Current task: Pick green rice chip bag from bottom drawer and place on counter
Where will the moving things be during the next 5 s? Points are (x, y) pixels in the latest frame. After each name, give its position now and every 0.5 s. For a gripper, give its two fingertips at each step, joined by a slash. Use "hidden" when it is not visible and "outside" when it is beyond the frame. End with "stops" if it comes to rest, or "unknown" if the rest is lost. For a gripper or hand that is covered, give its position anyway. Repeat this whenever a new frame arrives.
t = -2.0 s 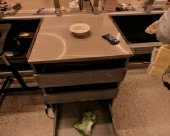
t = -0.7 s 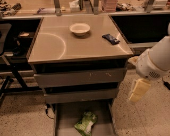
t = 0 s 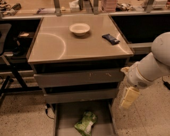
robot gripper: (121, 70)/(122, 108) (111, 80)/(112, 116) (105, 88)/(107, 122) (102, 94)/(104, 126) (98, 99)/(100, 129) (97, 103)/(100, 130) (94, 105)/(97, 132) (90, 108)/(95, 132) (87, 110)/(92, 133) (84, 110)/(90, 132) (83, 110)/(90, 131)

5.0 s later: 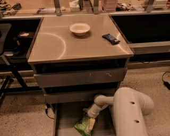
green rice chip bag: (86, 124) (86, 124) (86, 125) (85, 126) (86, 127) (86, 129) (85, 128) (85, 127) (85, 125) (84, 123) (83, 121)
robot gripper: (83, 110)/(90, 131) (83, 113)/(90, 133) (83, 114)/(89, 134) (83, 116)/(88, 134) (83, 120)/(88, 134) (84, 124)/(88, 134) (84, 123)/(86, 130) (84, 122)/(86, 127) (84, 120)/(85, 125) (83, 117)/(84, 122) (82, 114)/(83, 119)

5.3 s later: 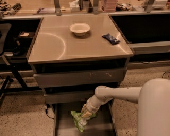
green rice chip bag: (82, 119) (82, 119) (82, 118) (81, 116) (81, 113) (81, 107) (80, 102) (80, 98) (78, 88) (78, 80) (78, 72)
robot gripper: (81, 113)/(82, 117) (81, 112)/(82, 117) (80, 111)/(81, 115) (79, 109)/(80, 114) (80, 107)/(80, 111) (79, 100)/(80, 104) (78, 96)/(79, 100) (78, 91)/(79, 95) (75, 81)/(76, 86) (75, 73)/(76, 78) (75, 65)/(76, 70)

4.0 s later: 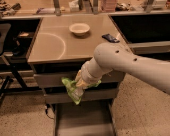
green rice chip bag: (78, 88) (78, 80) (78, 72) (78, 60) (78, 54) (75, 47) (72, 41) (69, 40) (67, 41) stops
robot gripper: (75, 81)/(76, 86) (75, 73)/(76, 78) (75, 65)/(76, 70) (74, 53)/(76, 58) (74, 47)/(75, 52) (72, 39)/(73, 44) (69, 32)/(70, 37) (66, 31)/(67, 35) (64, 31)/(64, 36) (63, 32)/(64, 37) (63, 33)/(63, 37)

